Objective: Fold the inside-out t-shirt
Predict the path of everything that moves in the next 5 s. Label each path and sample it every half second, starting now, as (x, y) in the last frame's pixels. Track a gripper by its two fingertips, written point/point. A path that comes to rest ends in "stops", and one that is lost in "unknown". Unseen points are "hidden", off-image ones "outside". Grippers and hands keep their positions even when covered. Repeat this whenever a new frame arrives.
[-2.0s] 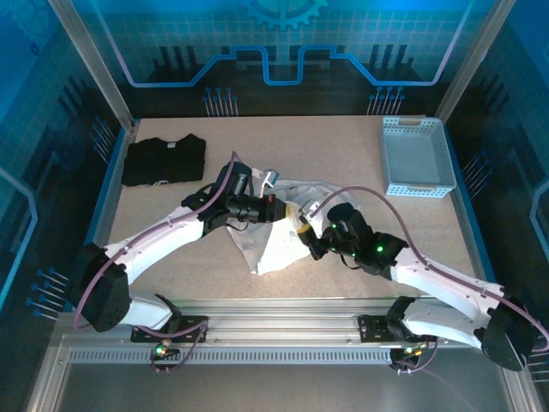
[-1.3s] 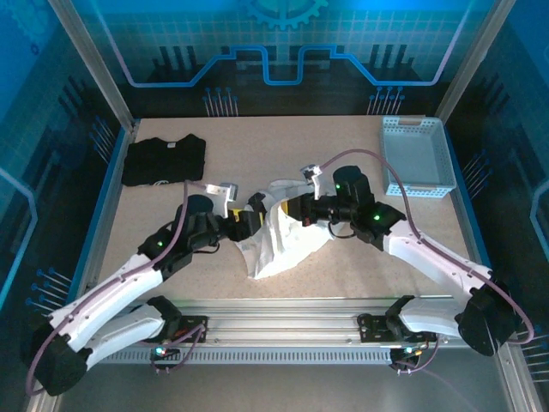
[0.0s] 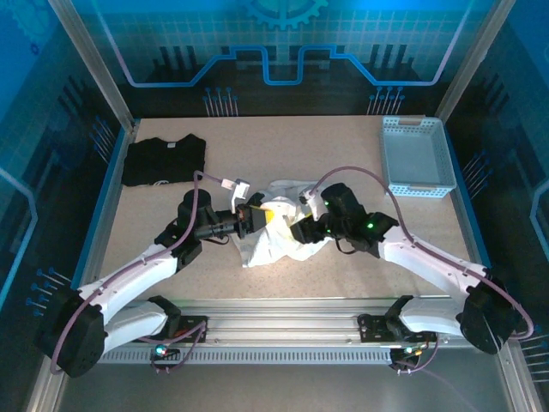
robot's left gripper: (273, 213)/(273, 214) (273, 215)/(273, 215) (272, 216)/(272, 216) (272, 216)/(272, 216) (265, 209)/(266, 209) (247, 216)/(265, 222) (260, 210)/(279, 221) (270, 208)/(277, 212) (275, 216)/(275, 216) (273, 207)/(273, 207) (273, 202)/(273, 202)
robot's right gripper: (293, 227)/(305, 219) (300, 229)/(308, 223) (288, 227)/(296, 220) (296, 214)/(296, 214) (294, 209)/(294, 209) (291, 209)/(291, 209) (291, 208)/(291, 208) (294, 211)/(294, 211) (305, 205)/(305, 205) (305, 194)/(306, 194) (314, 208)/(324, 201)

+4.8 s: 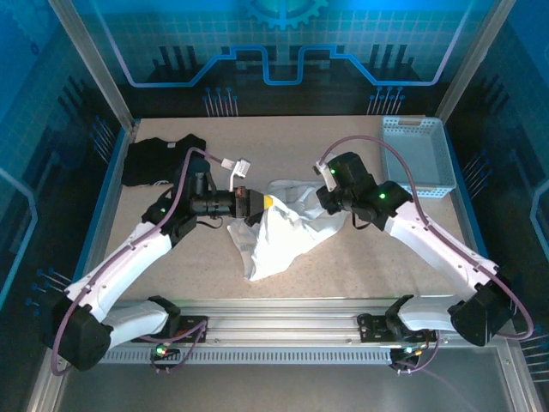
robot's left gripper: (272, 202)/(272, 202) (273, 201)/(273, 201) (266, 201)/(266, 201) (256, 200)/(256, 200) (255, 200)/(255, 200) (249, 195)/(250, 195) (238, 205)/(253, 202) (252, 221)/(266, 217) (277, 211)/(277, 211) stops
robot's right gripper: (323, 193)/(329, 190) (293, 238)/(309, 222) (298, 220)/(301, 216) (284, 223)/(293, 215) (270, 236)/(277, 227) (284, 208)/(284, 208) (278, 203)/(278, 203) (281, 206)/(281, 206) (301, 205)/(301, 205) (310, 209)/(316, 208) (302, 216)/(309, 209)

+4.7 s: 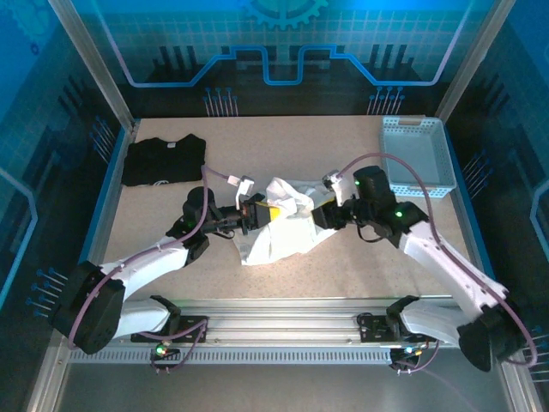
white t-shirt with black print: (287, 219) (287, 220) (287, 220) (287, 219) (287, 222) (287, 225) (287, 226) (287, 226) (289, 226) (291, 223) (280, 166)
robot's left gripper: (279, 210)/(279, 211) (278, 212)/(278, 212) (277, 214)/(277, 214) (275, 216)/(278, 219) (270, 220)/(270, 221) (248, 235)/(251, 236) (228, 231)/(240, 231) (223, 223)/(242, 218) (230, 226)/(243, 220) (242, 216)/(242, 216) (231, 154)/(231, 154)
robot's right gripper: (312, 213)/(320, 208) (293, 218)/(299, 211) (289, 214)/(289, 214) (288, 209)/(288, 209) (283, 224)/(283, 224) (283, 243)/(287, 236) (287, 242)/(292, 238) (299, 226)/(308, 221) (281, 195)/(299, 183) (285, 188)/(285, 188) (321, 150)/(322, 150)

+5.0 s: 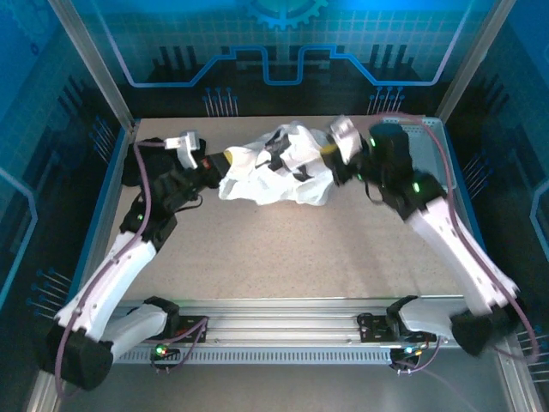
white t-shirt with black print: (280, 166) (281, 218) stops
robot's left gripper: (230, 155)/(231, 155) (236, 225)/(237, 224) (232, 229)/(232, 229) (219, 243)/(235, 243) (248, 222)/(266, 226) (275, 215)/(275, 215) (266, 212)/(266, 212) (267, 214)/(267, 214) (268, 215)/(268, 215) (268, 215)/(268, 215) (260, 213)/(261, 213)
robot's right gripper: (322, 152)/(322, 152) (307, 231)/(319, 219) (275, 212)/(283, 206) (281, 214)/(282, 214) (289, 216)/(289, 216) (303, 213)/(303, 213) (308, 196)/(315, 191) (293, 234)/(299, 227) (289, 235)/(298, 230) (281, 233)/(287, 230) (287, 230)/(288, 230)

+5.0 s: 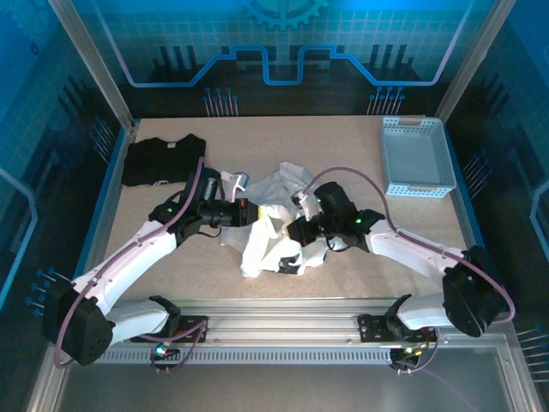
white t-shirt with black print: (280, 221) (281, 219) (282, 219) (284, 219) (288, 227) (286, 238) stops
robot's left gripper: (261, 213)/(261, 213) (247, 211)/(249, 211) (248, 222)/(266, 228) (281, 221)/(287, 224) (281, 218)/(281, 218) (282, 220)/(282, 221) (280, 219)/(281, 219) (268, 206)/(269, 207) (248, 216)/(262, 220) (263, 215)/(272, 218) (276, 216)/(276, 216)
robot's right gripper: (287, 230)/(288, 230) (293, 227)/(293, 227) (295, 228)/(295, 228) (297, 228)/(297, 228) (315, 224)/(315, 224) (311, 234)/(319, 227) (300, 229)/(310, 215) (294, 215)/(294, 214) (277, 208)/(278, 208) (279, 204)/(280, 204) (303, 198)/(304, 197)

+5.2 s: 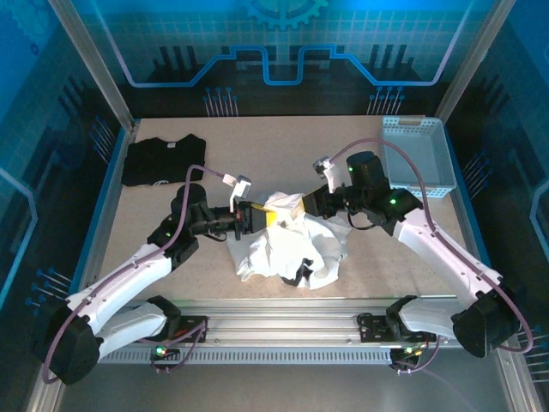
robot's left gripper: (276, 214)/(276, 215) (275, 211)/(275, 211) (261, 208)/(269, 210) (255, 212)/(271, 222) (272, 210)/(289, 222) (285, 213)/(285, 213) (273, 203)/(273, 203) (269, 200)/(269, 200) stops
robot's right gripper: (301, 202)/(305, 199) (305, 210)/(305, 210) (296, 209)/(296, 209) (292, 209)/(292, 209) (292, 209)/(292, 209) (297, 210)/(297, 210) (300, 205)/(304, 203) (301, 215)/(309, 205) (274, 228)/(277, 222) (274, 220)/(279, 213) (275, 216)/(277, 212)

